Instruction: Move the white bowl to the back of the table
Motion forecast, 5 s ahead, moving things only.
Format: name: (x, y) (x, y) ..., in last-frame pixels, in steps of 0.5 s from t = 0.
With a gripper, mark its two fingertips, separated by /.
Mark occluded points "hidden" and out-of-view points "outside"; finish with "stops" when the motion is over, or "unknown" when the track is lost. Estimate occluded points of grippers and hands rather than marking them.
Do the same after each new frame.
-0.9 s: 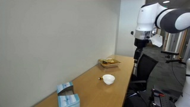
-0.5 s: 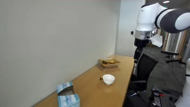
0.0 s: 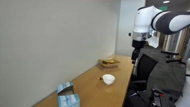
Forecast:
white bowl: (109, 79) (109, 79) (109, 79) (109, 79) (109, 79) (108, 79) (108, 79) (103, 78) (98, 77) (94, 77) (93, 78)
gripper: (136, 58)/(133, 63) (122, 63)/(119, 69) (112, 71)/(109, 77) (110, 77)/(106, 83) (108, 80)/(106, 84) (106, 81)/(106, 82) (105, 81)/(105, 81) (101, 80)/(101, 80) (96, 79)/(95, 79) (93, 79)/(93, 80) (92, 81)/(92, 81)

